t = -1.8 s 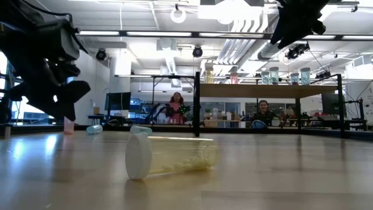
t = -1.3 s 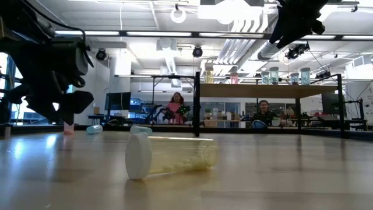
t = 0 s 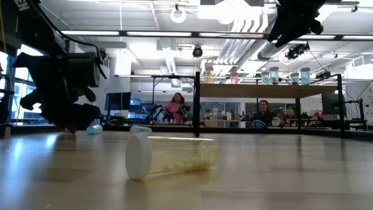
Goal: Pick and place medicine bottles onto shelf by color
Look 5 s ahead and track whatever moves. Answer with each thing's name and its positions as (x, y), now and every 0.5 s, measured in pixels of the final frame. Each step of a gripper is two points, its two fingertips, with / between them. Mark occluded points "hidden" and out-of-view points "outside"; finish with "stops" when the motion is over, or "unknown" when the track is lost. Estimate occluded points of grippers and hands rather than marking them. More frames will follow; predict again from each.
pink medicine bottle: (69, 122) (85, 109) (109, 73) (131, 49) (135, 61) (141, 71) (144, 75) (150, 70) (153, 68) (154, 67) (163, 55)
robot's left gripper: (68, 128)/(73, 130) (84, 121)/(89, 122) (115, 84)/(117, 84) (136, 58)/(136, 55) (142, 77)/(141, 75) (146, 88)/(146, 86) (148, 94)/(148, 92) (156, 86)/(156, 83) (160, 81)/(160, 79) stops
robot's right gripper: (269, 42)/(275, 47) (267, 39)/(272, 45) (253, 19)/(255, 28) (230, 8)/(230, 20) (204, 16)/(203, 28) (173, 28)/(173, 37) (151, 43)/(153, 51) (146, 46)/(149, 54) (147, 50)/(151, 59) (148, 53)/(150, 58) (150, 50)/(152, 54)

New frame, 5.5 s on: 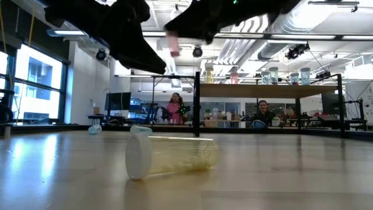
pink medicine bottle: (173, 42) (211, 6) (247, 37) (245, 55) (239, 69) (238, 73) stops
robot's left gripper: (165, 72)/(165, 68) (164, 69)/(165, 64) (165, 68)/(165, 64) (165, 68)/(165, 64) (165, 68)/(165, 64) (165, 68)/(165, 64) (164, 68)/(165, 64) (164, 68)/(165, 64) (164, 68)/(165, 64) (157, 78)/(158, 75) (128, 95)/(134, 96)
robot's right gripper: (167, 28)/(169, 32) outside (242, 26)/(245, 29) (240, 50)/(244, 51) (233, 60)/(238, 61) (232, 68)/(238, 69) (233, 72)/(238, 73) (233, 72)/(240, 73) (231, 72)/(242, 73) (231, 63)/(242, 65) (230, 46)/(241, 48)

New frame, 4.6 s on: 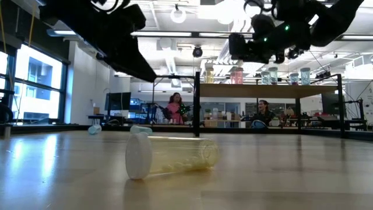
blue medicine bottle: (95, 130) (95, 130) (95, 130) (95, 130) (95, 130) (95, 130) (95, 130) (96, 129) (104, 120) (137, 81) (164, 37)
robot's left gripper: (154, 81)/(156, 80) (121, 95)/(129, 96) (97, 104)/(109, 106) (88, 111)/(101, 113) (86, 117)/(100, 118) (86, 129)/(99, 131) (86, 130)/(97, 134) (88, 132)/(93, 135) (101, 123)/(104, 125) (138, 86)/(139, 84) (166, 38)/(167, 33)
robot's right gripper: (232, 58)/(242, 60) (230, 46)/(240, 47) (230, 47)/(240, 48) (231, 48)/(241, 49) (231, 48)/(241, 49) (231, 47)/(241, 48) (231, 47)/(240, 48) (230, 46)/(240, 47) (224, 36)/(233, 39) (211, 21)/(216, 27) outside/(208, 9)

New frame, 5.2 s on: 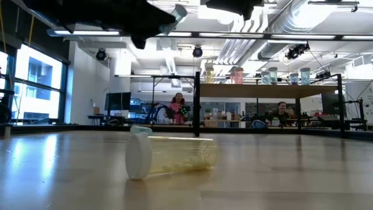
blue medicine bottle: (173, 20) (187, 11) (188, 12) (189, 13) (189, 14) (188, 15) (198, 13) (223, 16) (255, 32) (280, 49) (293, 55)
robot's left gripper: (177, 26)/(176, 21) (191, 16)/(191, 11) (192, 17)/(192, 12) (192, 17)/(192, 12) (192, 18)/(192, 14) (192, 20)/(192, 15) (190, 31)/(193, 23) (190, 33)/(193, 25) (190, 34)/(193, 26) (190, 37)/(193, 30) (190, 37)/(193, 30)
robot's right gripper: outside/(206, 5) outside outside outside/(191, 9) outside/(189, 6) (188, 0)/(189, 7) (194, 0)/(196, 6) outside/(225, 3) (253, 25)/(257, 27) (275, 43)/(281, 44) (289, 47)/(294, 47)

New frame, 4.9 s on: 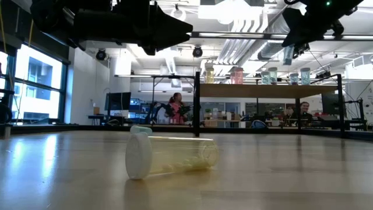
blue medicine bottle: (288, 54) (306, 60) (318, 63) (319, 64) (318, 69) (317, 68) (319, 71) (316, 73) stops
robot's right gripper: (283, 46)/(289, 46) (303, 54)/(308, 54) (315, 58)/(321, 58) (310, 54)/(316, 55) (312, 61)/(317, 61) (311, 59)/(317, 59) (312, 63)/(318, 63) (308, 67)/(315, 66) stops

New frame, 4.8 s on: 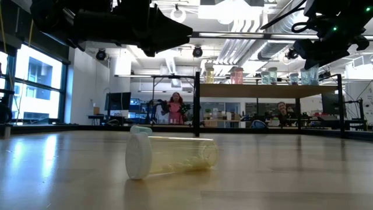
robot's left gripper: (190, 40)/(193, 33) (190, 40)/(193, 33) (187, 47)/(191, 42) (172, 55)/(175, 51) (151, 67)/(153, 64) (145, 76)/(147, 74) (144, 74)/(145, 71) stops
robot's right gripper: (306, 68)/(316, 67) (303, 66)/(313, 64) (302, 64)/(311, 63) (293, 55)/(301, 56) (283, 48)/(289, 54) (287, 67)/(292, 71) (331, 80)/(338, 86) outside outside outside outside

